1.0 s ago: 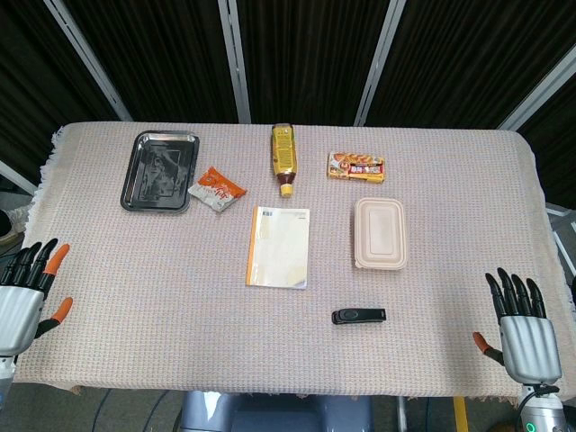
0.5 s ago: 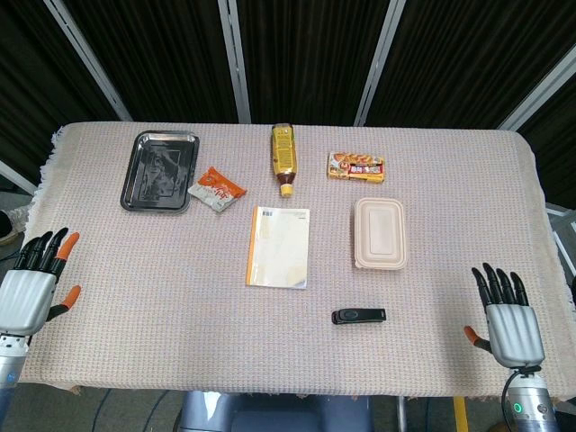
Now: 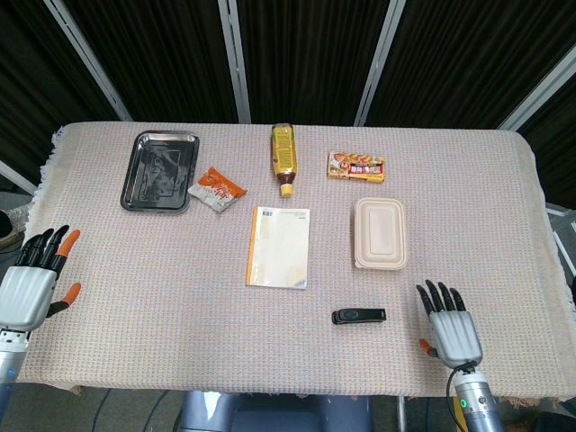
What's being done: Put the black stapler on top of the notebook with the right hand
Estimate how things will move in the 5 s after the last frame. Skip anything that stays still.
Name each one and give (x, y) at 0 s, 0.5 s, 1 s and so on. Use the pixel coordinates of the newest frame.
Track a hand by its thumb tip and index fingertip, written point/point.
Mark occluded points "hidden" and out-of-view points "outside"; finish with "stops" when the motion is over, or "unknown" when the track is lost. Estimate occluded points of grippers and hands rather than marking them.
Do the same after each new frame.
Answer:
black stapler: (359, 316) (359, 316) (359, 316) (358, 319) (354, 317) (329, 308) (303, 293) (288, 280) (277, 268) (275, 261) (280, 257)
left robot hand: (78, 283)/(78, 230) (77, 283)/(76, 230) (76, 285)/(76, 231) (76, 286)/(76, 232) (76, 285)/(76, 232) (76, 284)/(76, 231) (76, 282)/(76, 229) (76, 280)/(76, 228) (74, 276)/(74, 224) stops
right robot hand: (420, 340)/(417, 285) (379, 332)/(370, 294) (364, 328)/(356, 299) (359, 328)/(353, 302) (355, 326)/(347, 301) (329, 317)/(319, 292) (302, 301)/(292, 277) (286, 288)/(275, 263) (275, 275)/(263, 252) (272, 268)/(261, 244) (277, 265)/(266, 242)

